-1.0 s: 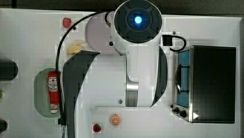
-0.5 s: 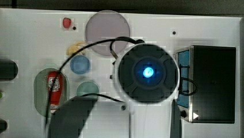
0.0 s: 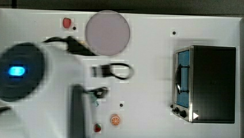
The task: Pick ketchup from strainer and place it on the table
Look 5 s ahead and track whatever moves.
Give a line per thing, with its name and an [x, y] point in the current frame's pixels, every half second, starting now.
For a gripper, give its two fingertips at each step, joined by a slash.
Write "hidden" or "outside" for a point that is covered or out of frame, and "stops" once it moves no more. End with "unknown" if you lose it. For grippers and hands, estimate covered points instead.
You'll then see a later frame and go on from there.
red ketchup bottle: hidden [55, 91] [55, 91] [55, 91] [55, 91] hidden [55, 91] [54, 92] [63, 78] [74, 61] hidden
gripper: [99, 87]/[77, 71] [58, 95]/[36, 87] [41, 96]/[19, 92] [50, 96]/[31, 96] [58, 95]/[41, 95] [63, 88]/[46, 87] [58, 87]/[47, 86] [57, 92]/[46, 90] [41, 83]/[27, 79] [75, 59]/[61, 54] [138, 52]/[125, 47]

